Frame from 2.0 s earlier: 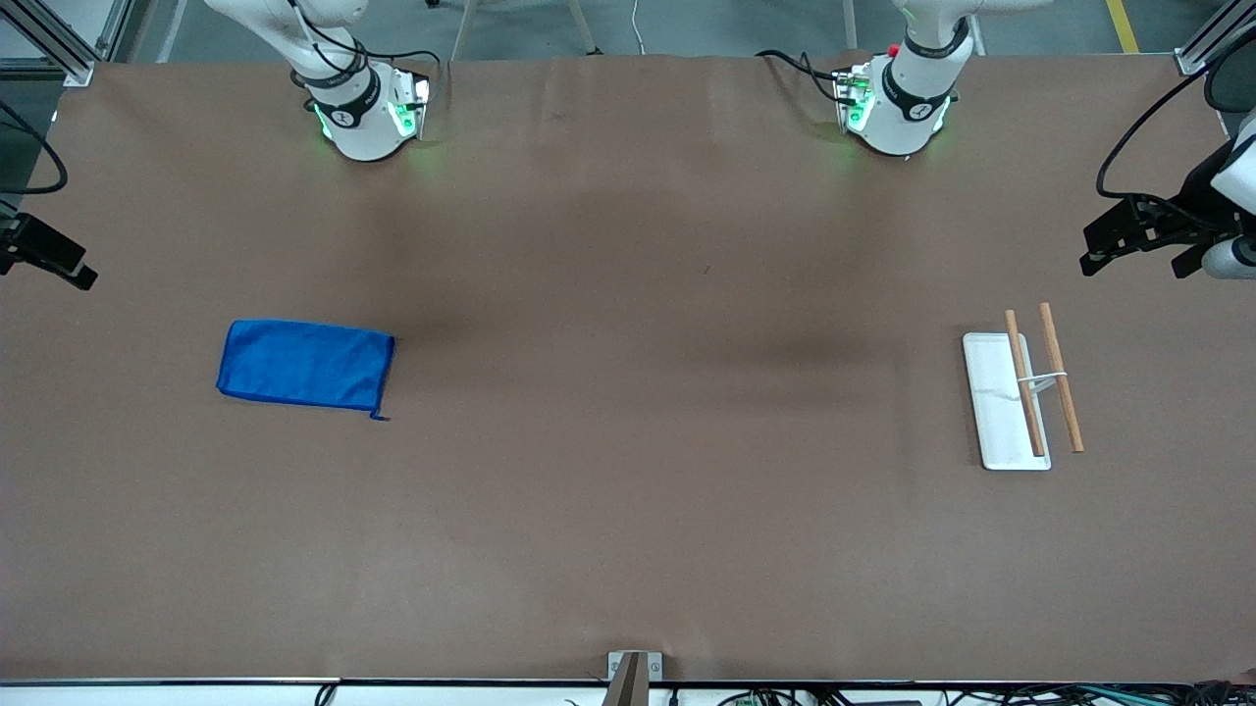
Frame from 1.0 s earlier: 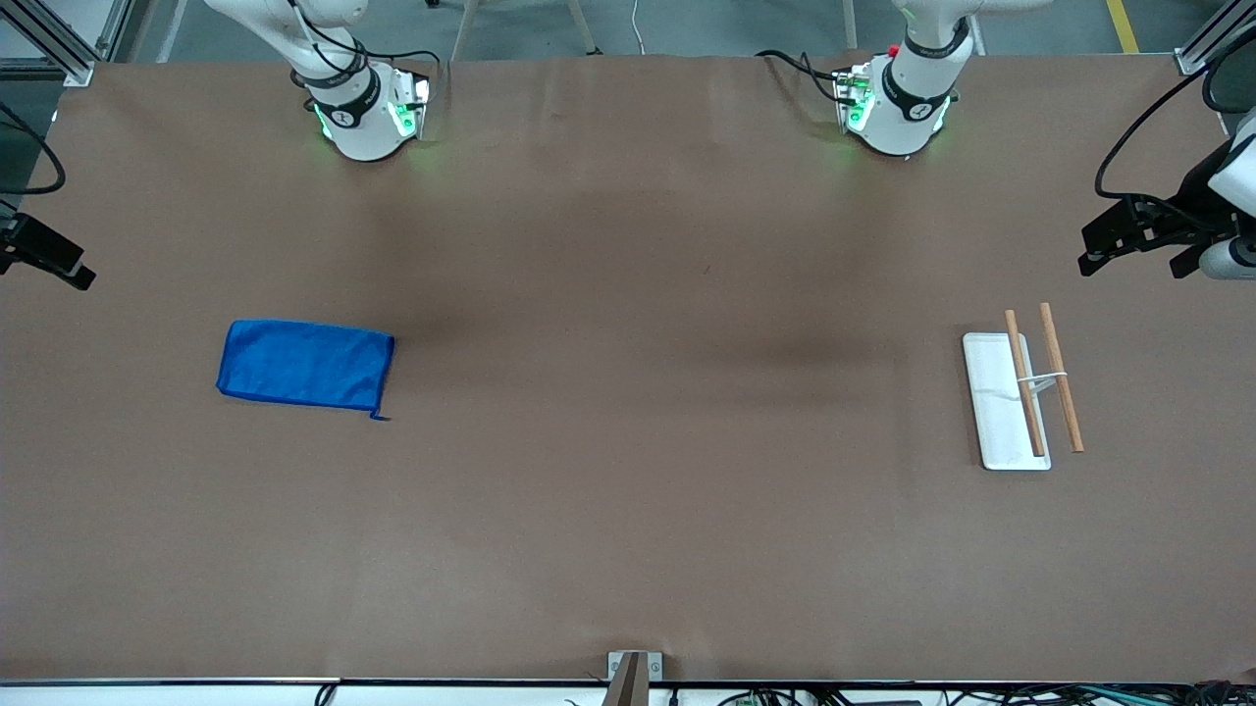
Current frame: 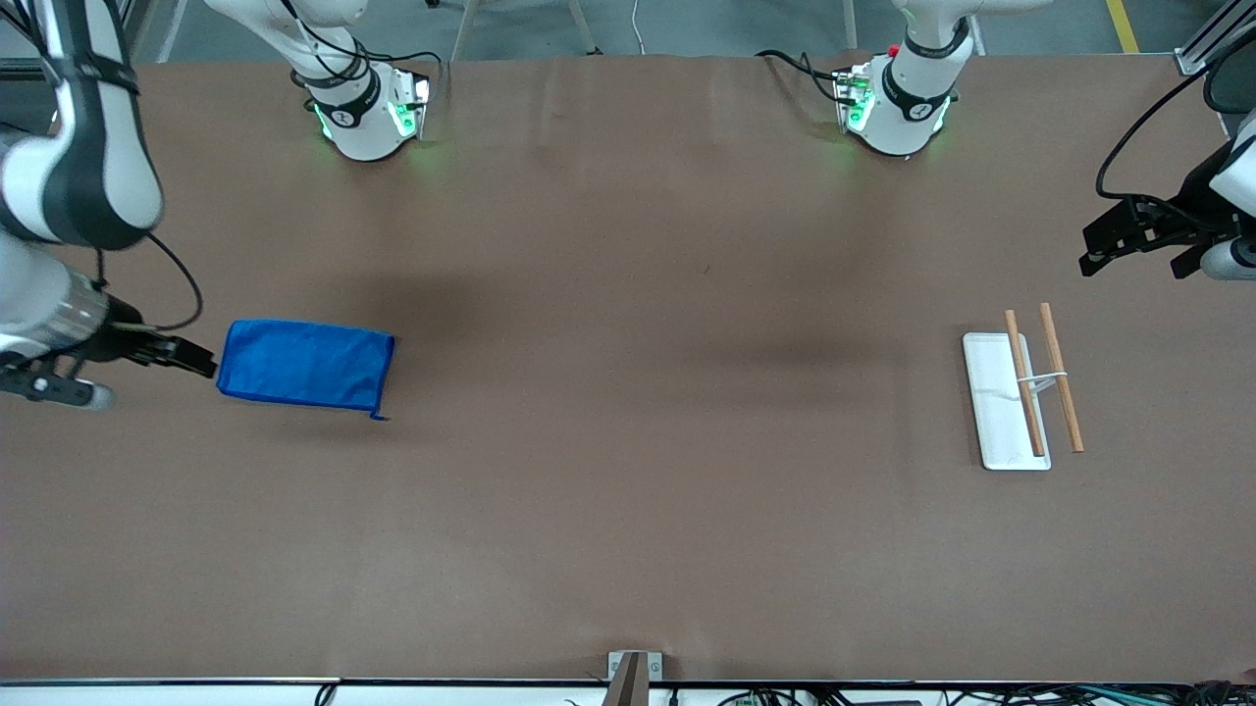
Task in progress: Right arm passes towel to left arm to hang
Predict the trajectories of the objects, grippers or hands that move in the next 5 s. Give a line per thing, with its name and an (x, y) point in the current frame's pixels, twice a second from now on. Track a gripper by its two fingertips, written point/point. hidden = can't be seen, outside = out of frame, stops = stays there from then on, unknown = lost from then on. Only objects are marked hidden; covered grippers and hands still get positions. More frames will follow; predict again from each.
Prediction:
blue towel: (306, 365) (306, 365) (307, 365) (309, 365) (310, 366) (343, 364) (393, 361) (443, 358) (569, 324) (719, 281) (765, 241)
robot's left gripper: (1086, 270)/(1170, 272) (1088, 270)/(1171, 272) (1088, 270)/(1171, 272) (1087, 270)/(1171, 272) (1086, 270)/(1169, 272) (1085, 270)/(1167, 272) (1082, 269)/(1165, 272) (1072, 262)/(1154, 268) (983, 231)/(1044, 252) (890, 234)/(925, 267) (859, 251)/(866, 286)
robot's right gripper: (149, 358)/(208, 370) (233, 385)/(283, 390) (261, 378)/(308, 382) (267, 372)/(311, 376) (279, 373)/(308, 375) (291, 373)/(294, 373) (242, 367)/(246, 367) (383, 357)/(387, 357) (599, 332)/(603, 331) (720, 273)/(722, 272) (766, 227)/(767, 226)

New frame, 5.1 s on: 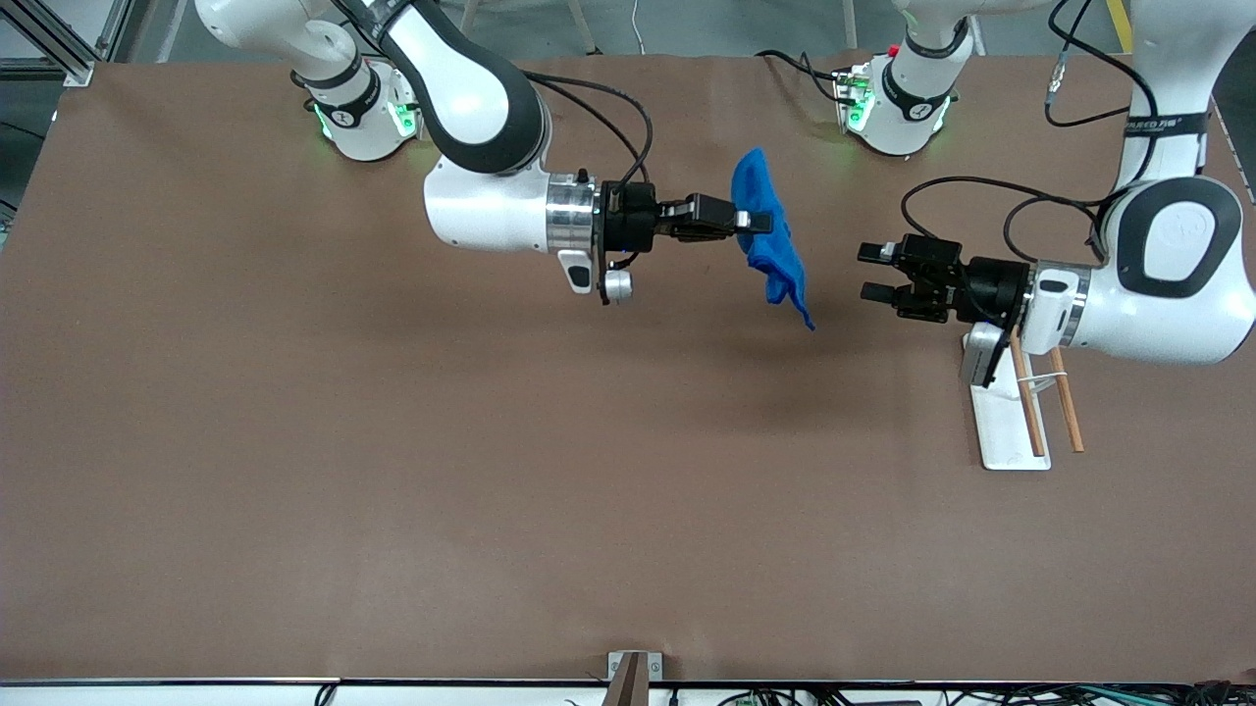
blue towel: (769, 235) (796, 197) (798, 196) (799, 196) (801, 198) (805, 205) (884, 294) (929, 341) (961, 351) (1002, 355) (1043, 359)
robot's left gripper: (860, 253)/(862, 288) (855, 269)/(841, 303) (844, 256)/(831, 283) (841, 245)/(830, 270) (835, 252)/(832, 259) (840, 256)/(839, 258) (887, 270)/(887, 272) (985, 300)/(985, 301) (1069, 329)/(1070, 330) (1172, 317)/(1173, 317) (1154, 354)/(1155, 354)
robot's right gripper: (770, 223)/(772, 221) (801, 187)/(802, 185) (805, 182)/(806, 181) (805, 182)/(806, 181) (805, 182)/(806, 181) (804, 184)/(806, 182) (751, 257)/(766, 243) (615, 373)/(644, 359) (469, 443)/(510, 434) (318, 442)/(368, 431) (191, 389)/(250, 389)

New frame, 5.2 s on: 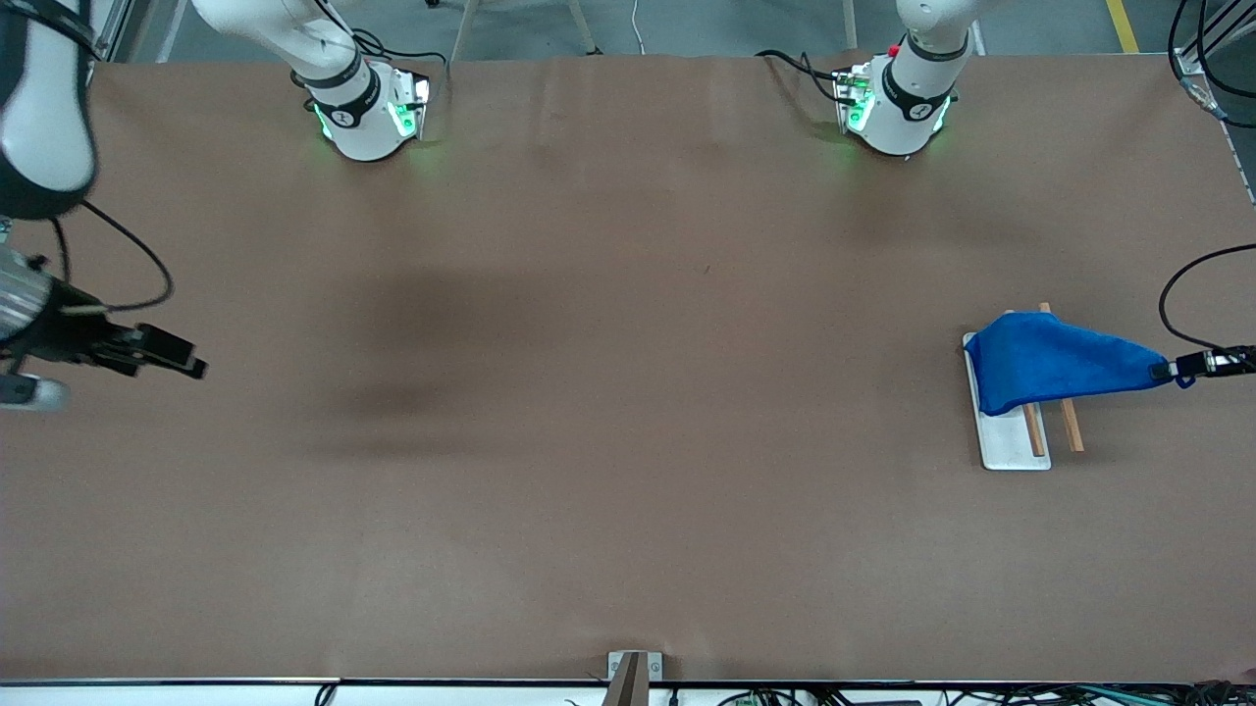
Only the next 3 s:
blue towel: (1058, 361) (1041, 363) (1024, 365) stops
robot's left gripper: (1153, 373)/(1154, 373) (1153, 390)/(1163, 390) (1213, 388)/outside (1196, 362)/outside (1084, 279)/(1170, 302) (1084, 237)/(1174, 259) (1090, 223)/(1178, 231)
robot's right gripper: (140, 368)/(200, 371) (33, 253)/(105, 261) outside/(71, 241) outside/(68, 248) stops

